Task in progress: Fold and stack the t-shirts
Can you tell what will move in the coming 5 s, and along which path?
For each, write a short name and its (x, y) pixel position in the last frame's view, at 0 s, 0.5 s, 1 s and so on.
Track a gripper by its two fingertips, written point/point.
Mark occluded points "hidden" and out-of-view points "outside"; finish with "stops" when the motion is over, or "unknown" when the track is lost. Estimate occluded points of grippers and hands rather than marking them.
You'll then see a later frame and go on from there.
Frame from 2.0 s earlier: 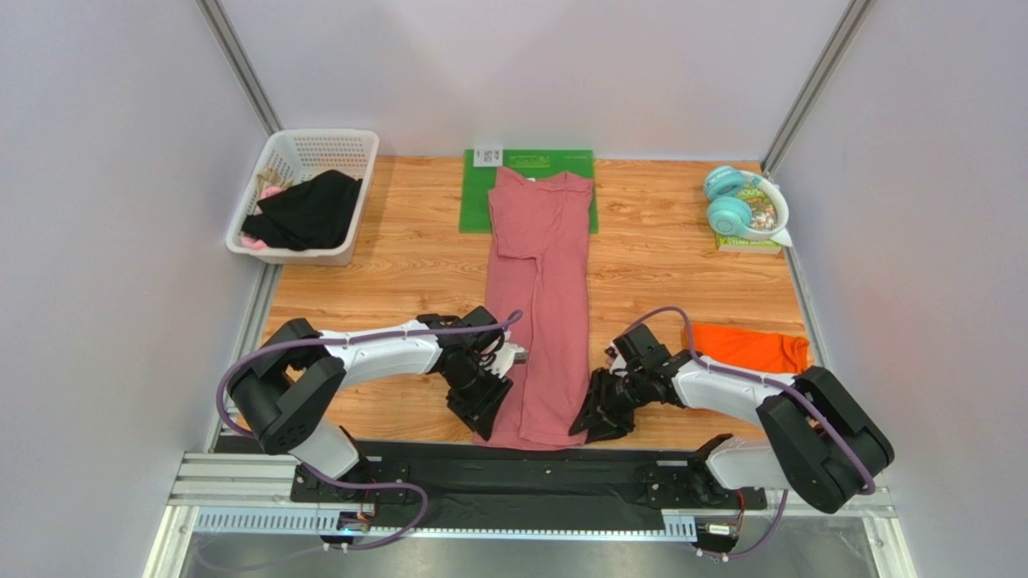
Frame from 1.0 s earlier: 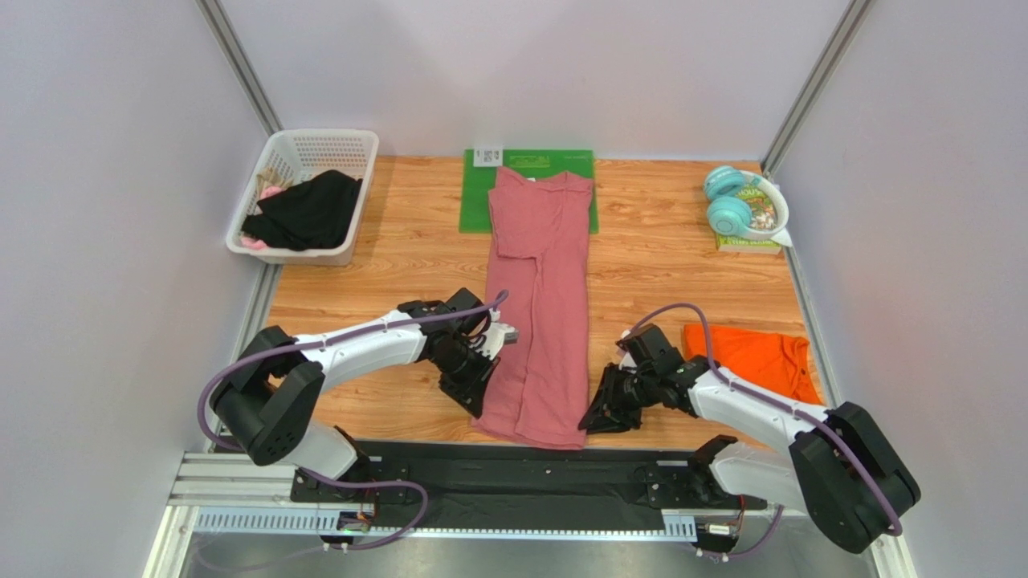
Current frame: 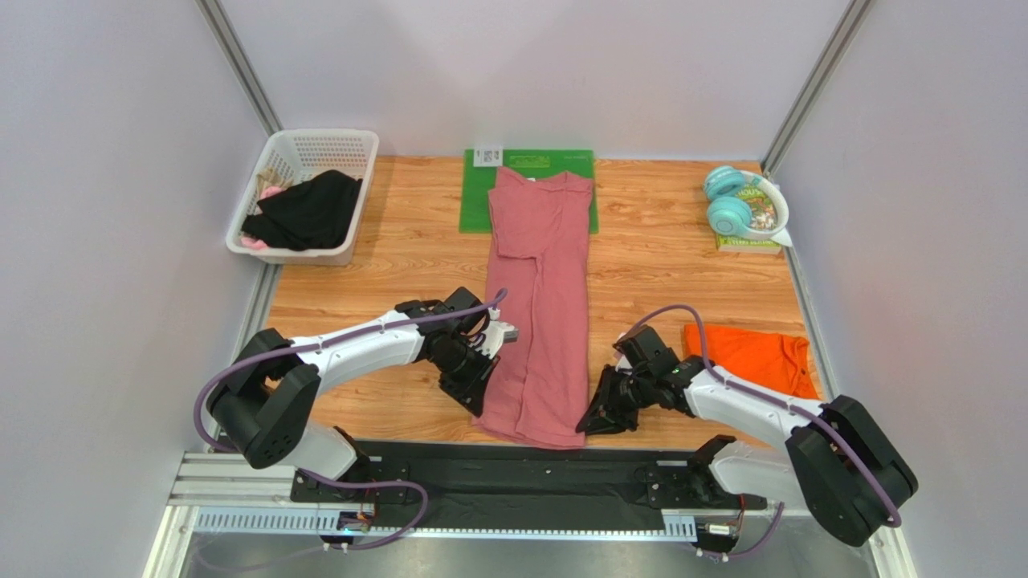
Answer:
pink t-shirt: (538, 310) (538, 310) (540, 313) (540, 297) (541, 287) (541, 282) (541, 276) (539, 273) (538, 270) stops
robot's left gripper: (480, 414)/(480, 414) (485, 414)/(485, 414) (486, 416)/(486, 416) (484, 386)/(484, 386) (498, 359)/(498, 359) (493, 355)/(493, 355) (492, 319)/(492, 319) (497, 295)/(497, 295) (494, 286)/(494, 286) (497, 264)/(497, 264) (491, 262)/(503, 265)
robot's right gripper: (577, 430)/(579, 432) (573, 429)/(573, 429) (580, 436)/(580, 437) (569, 391)/(570, 391) (576, 376)/(577, 376) (583, 353)/(583, 353) (579, 327)/(579, 327) (579, 302)/(579, 302) (577, 286)/(577, 286) (576, 272)/(576, 272) (572, 265)/(579, 271)

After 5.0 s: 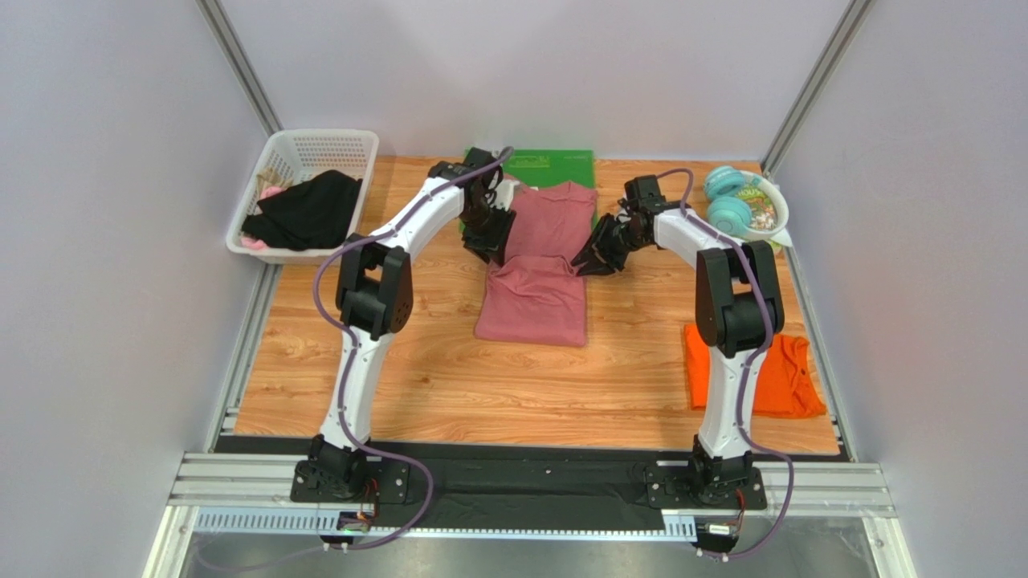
robot's left gripper: (491, 262)/(503, 265) (462, 227)/(498, 237) (494, 308)/(519, 319) (497, 295)/(522, 313) (499, 299)/(524, 318) (500, 302)/(524, 323) (489, 324)/(513, 345) (497, 327)/(518, 350) (494, 328)/(516, 351) (481, 300)/(506, 320) (472, 301)/(499, 316)
robot's right gripper: (572, 265)/(579, 271) (600, 229)/(615, 241) (531, 248)/(545, 259) (504, 254)/(516, 265) (496, 253)/(507, 265) (506, 230)/(514, 244) (523, 250)/(534, 262) (529, 270)/(539, 282) (550, 261)/(563, 272) (555, 306)/(568, 317) (538, 325)/(551, 336)

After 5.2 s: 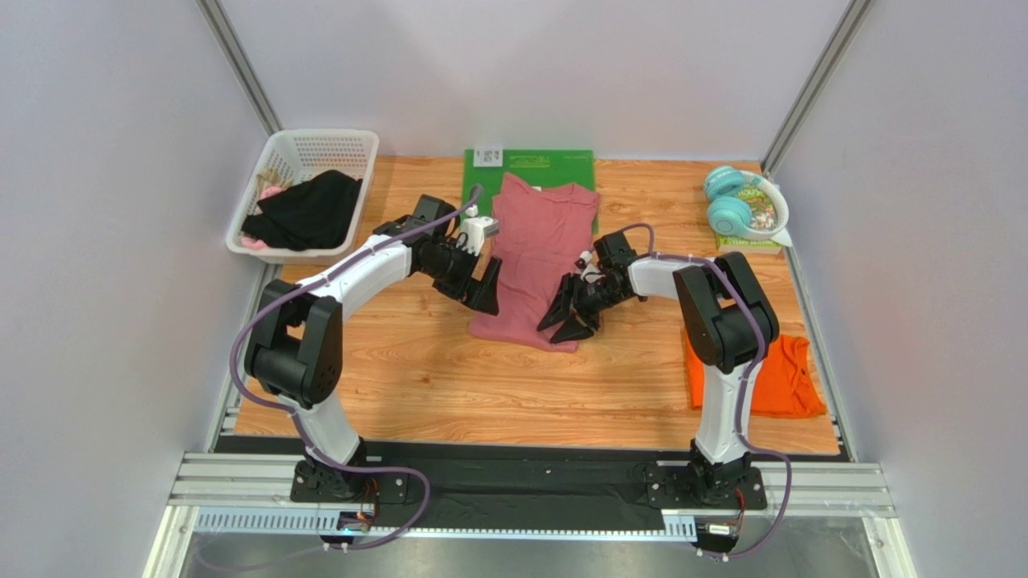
robot's left gripper: (470, 298)/(498, 312) (464, 288)/(493, 302) (452, 280)/(483, 291) (452, 277)/(482, 289) (453, 278)/(483, 289) (449, 276)/(480, 287) (448, 273)/(479, 284) (445, 313)/(477, 320) (453, 336)/(486, 346) (457, 334)/(491, 341) (467, 329)/(499, 336)
robot's right gripper: (538, 329)/(550, 341) (516, 303)/(530, 312) (509, 345)/(524, 355) (497, 319)/(510, 329) (500, 333)/(513, 343) (475, 316)/(487, 326) (476, 327)/(489, 337) (548, 329)/(561, 341) (568, 348)/(583, 360) (566, 344)/(579, 356) (564, 338)/(575, 350)

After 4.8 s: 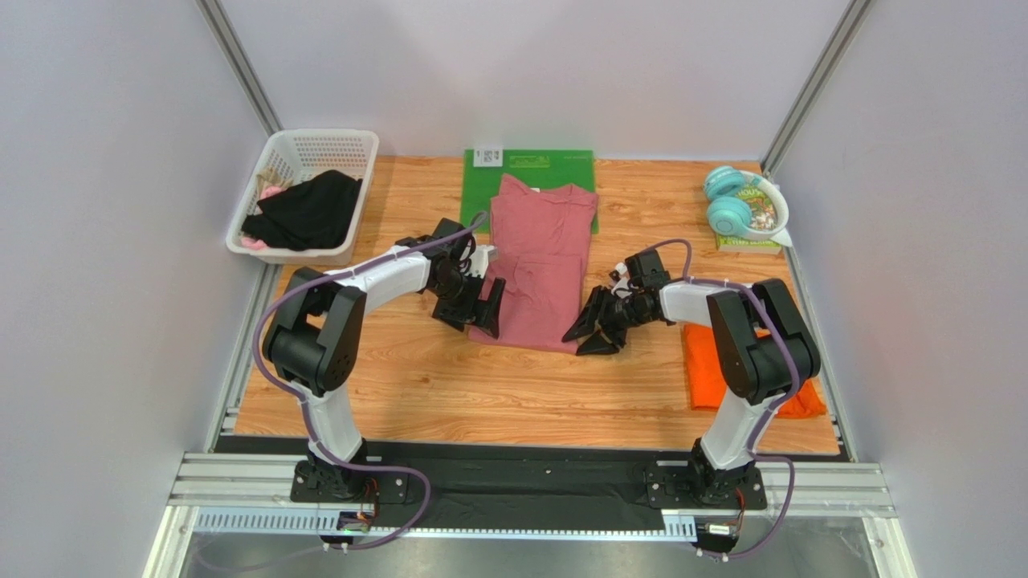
pink t-shirt: (535, 265) (535, 265) (535, 265) (535, 265) (535, 265) (535, 265) (535, 265) (537, 270) (537, 290) (533, 313) (533, 320)
robot's left gripper: (466, 330)/(498, 337) (470, 330)/(498, 336) (471, 337)/(492, 343) (465, 349)/(487, 354) (465, 346)/(487, 351) (466, 341)/(482, 345) (472, 338)/(479, 339) (475, 337)/(475, 337) (471, 350)/(471, 350) (468, 379)/(468, 379) (467, 380)/(467, 380)
robot's right gripper: (564, 339)/(576, 350) (565, 339)/(575, 349) (564, 339)/(572, 347) (564, 339)/(571, 347) (563, 340)/(570, 347) (563, 341)/(570, 347) (563, 341)/(569, 348) (563, 343)/(563, 343) (567, 362)/(567, 362) (574, 390)/(574, 390) (581, 381)/(581, 381)

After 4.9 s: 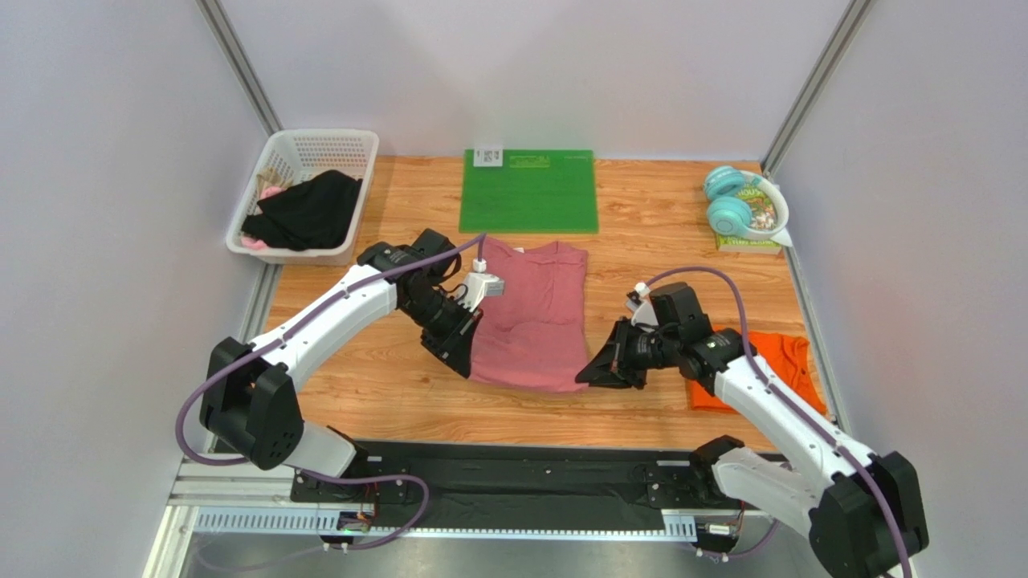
pink t-shirt: (532, 316) (536, 331) (541, 320) (540, 313) (540, 311) (540, 305) (535, 291) (539, 291) stops
robot's left gripper: (469, 376)/(469, 376) (468, 384)/(468, 384) (491, 330)/(491, 330) (486, 298)/(486, 298) (486, 289)/(486, 289) (490, 269)/(490, 269) (486, 248)/(486, 248) (496, 263)/(496, 263) (458, 218)/(493, 234) (435, 218)/(471, 229) (427, 231)/(461, 243)
robot's right gripper: (578, 381)/(578, 381) (586, 383)/(586, 383) (582, 349)/(582, 349) (583, 315)/(583, 315) (585, 300)/(585, 300) (581, 270)/(581, 270) (580, 258)/(580, 258) (581, 257)/(581, 257) (592, 243)/(606, 261) (537, 212)/(549, 225) (513, 258)/(524, 273)

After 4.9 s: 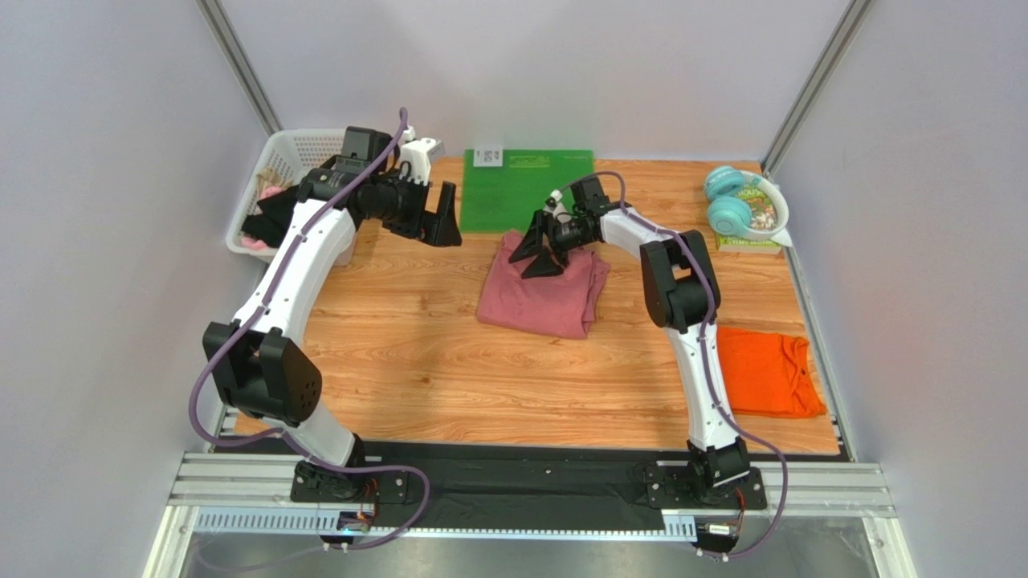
robot's left gripper: (426, 230)/(461, 241) (430, 251)/(462, 262) stops
robot's right gripper: (512, 260)/(523, 274) (513, 233)/(522, 248) (504, 230)/(510, 246) (519, 217)/(528, 233) (552, 243)/(562, 259) (551, 256)/(562, 273) (535, 308)/(549, 323) (533, 298)/(546, 315) (482, 286)/(496, 301) (507, 277)/(521, 293) (605, 258)/(619, 278)

